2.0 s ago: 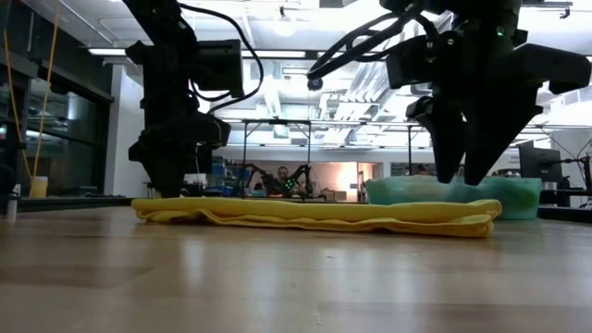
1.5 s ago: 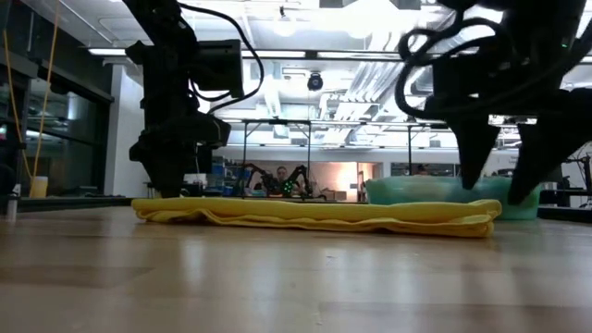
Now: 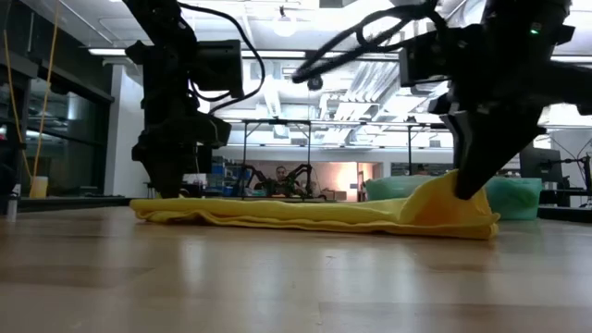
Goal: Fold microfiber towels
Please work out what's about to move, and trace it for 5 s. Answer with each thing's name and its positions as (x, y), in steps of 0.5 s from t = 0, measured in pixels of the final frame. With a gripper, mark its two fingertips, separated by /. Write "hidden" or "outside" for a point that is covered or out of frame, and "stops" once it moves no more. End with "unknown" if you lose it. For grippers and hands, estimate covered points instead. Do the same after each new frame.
yellow microfiber towel: (319, 214) (313, 215) (313, 216) (313, 219) (306, 220) (302, 220) (308, 221) (312, 221) (322, 218) (330, 216) (333, 216)
robot's left gripper: (171, 208)/(171, 208) (168, 204)/(168, 204) (168, 204)/(168, 204) (168, 204)/(168, 204) (169, 204)/(169, 204) (162, 201)/(162, 201) (172, 181)/(171, 182) (197, 158)/(197, 152) (210, 158)/(210, 153) (209, 165)/(205, 160) (210, 157)/(196, 153)
robot's right gripper: (461, 196)/(461, 196) (466, 215)/(466, 215) (420, 200)/(420, 200) (439, 241)/(439, 241) (456, 246)/(441, 253) (463, 252)/(444, 257) (473, 257)/(452, 261) (495, 265)/(466, 264) (527, 236)/(497, 226) (505, 200)/(479, 194) (439, 137)/(432, 140)

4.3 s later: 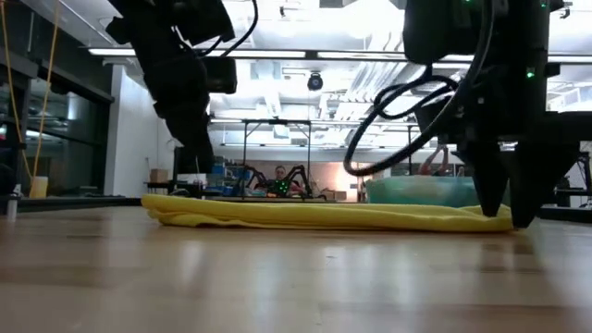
yellow microfiber towel: (329, 216) (332, 216) (335, 216) (336, 216) (340, 216) (346, 216) (351, 216) (374, 214) (407, 207) (411, 206) (414, 203)
robot's left gripper: (212, 165)/(212, 159) (209, 162)/(199, 157) (216, 152)/(204, 148) (235, 167)/(227, 164) (225, 216)/(222, 220) (228, 227)/(226, 232) (231, 227)/(230, 231) (267, 193)/(268, 193) (240, 176)/(233, 181) (208, 229)/(208, 229) (238, 222)/(238, 222)
robot's right gripper: (520, 226)/(492, 216) (474, 152)/(459, 151) (471, 174)/(468, 173) (509, 183)/(531, 201) (497, 213)/(523, 232) (477, 212)/(504, 234) (488, 224)/(496, 230) (518, 205)/(518, 205) (515, 149)/(515, 149) (509, 146)/(509, 146) (484, 137)/(484, 137)

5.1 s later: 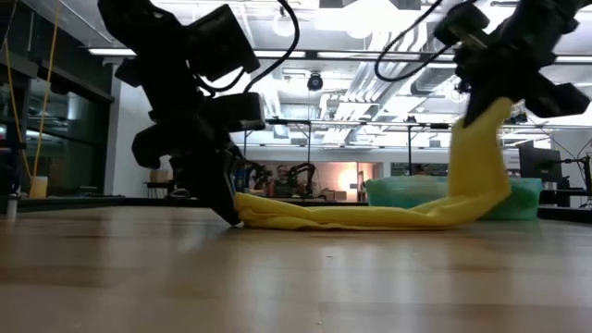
yellow microfiber towel: (414, 203) (385, 199) (355, 197) (327, 199) (322, 201) (323, 205) (324, 207) (324, 212) (326, 212) (320, 205) (398, 151)
robot's left gripper: (238, 222)/(238, 222) (243, 220)/(243, 220) (250, 216)/(250, 216) (254, 213)/(254, 213) (249, 216)/(249, 216) (242, 167)/(242, 167) (302, 119)/(302, 119) (278, 224)/(278, 224) (276, 232)/(276, 232) (274, 232)/(274, 232) (257, 83)/(257, 83)
robot's right gripper: (469, 130)/(469, 130) (381, 122)/(381, 122) (327, 146)/(327, 146) (269, 162)/(269, 162) (267, 172)/(276, 182) (332, 142)/(352, 157) (397, 162)/(413, 171) (396, 182)/(418, 205) (370, 195)/(401, 230) (355, 203)/(372, 226) (395, 130)/(396, 130)

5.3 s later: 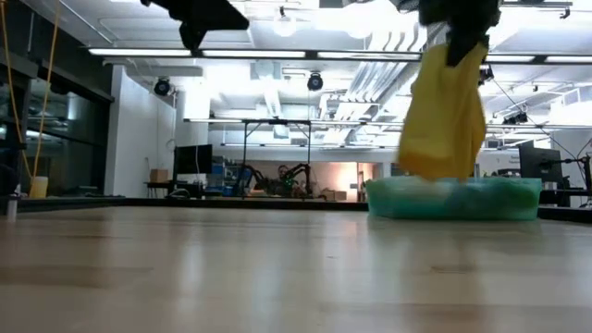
yellow microfiber towel: (444, 118) (468, 125) (492, 131) (516, 137) (482, 154) (457, 167) (444, 175) stops
robot's left gripper: (249, 26)/(249, 26) (258, 55)/(258, 55) (260, 63)/(260, 63) (261, 66)/(261, 66) (261, 67)/(261, 67) (260, 68)/(260, 68) (255, 74)/(255, 74) (254, 75)/(254, 75) (252, 55)/(252, 55) (232, 35)/(232, 35) (228, 54)/(228, 54)
robot's right gripper: (449, 71)/(449, 71) (459, 46)/(459, 46) (468, 33)/(468, 33) (512, 79)/(512, 79) (457, 129)/(457, 129) (431, 162)/(431, 162) (426, 173)/(426, 173) (426, 174)/(423, 172) (428, 151)/(428, 146) (421, 146)/(440, 150) (428, 178)/(453, 182)

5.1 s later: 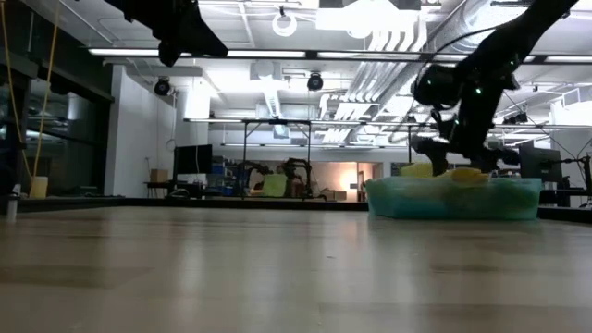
yellow microfiber towel: (445, 177) (458, 177) stops
translucent teal plastic bin: (453, 198) (465, 199) stops
robot's left gripper: (228, 54)/(228, 54) (228, 54)/(228, 54) (225, 58)/(225, 58) (225, 58)/(225, 58) (227, 44)/(227, 44) outside (175, 31)/(175, 31) (159, 83)/(159, 83) stops
robot's right gripper: (435, 187)/(460, 191) (450, 193)/(475, 192) (421, 168)/(445, 170) (425, 198)/(449, 197) (388, 103)/(403, 114) (367, 16)/(367, 20) outside (379, 14)/(379, 14) (401, 46)/(401, 46) (464, 50)/(464, 50) (470, 79)/(470, 79)

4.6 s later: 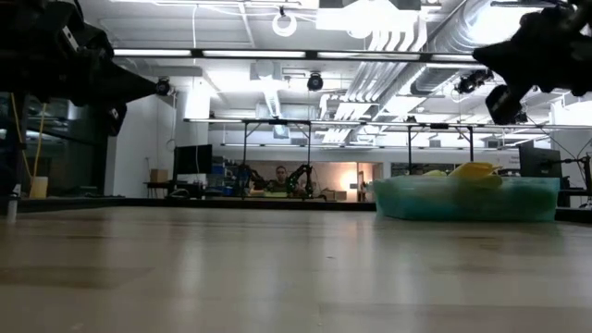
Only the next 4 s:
robot's left gripper: (157, 89)/(157, 89) (157, 86)/(157, 86) (154, 76)/(154, 76) (148, 69)/(148, 69) stops
robot's right gripper: (471, 53)/(471, 53) (470, 79)/(470, 79) stops

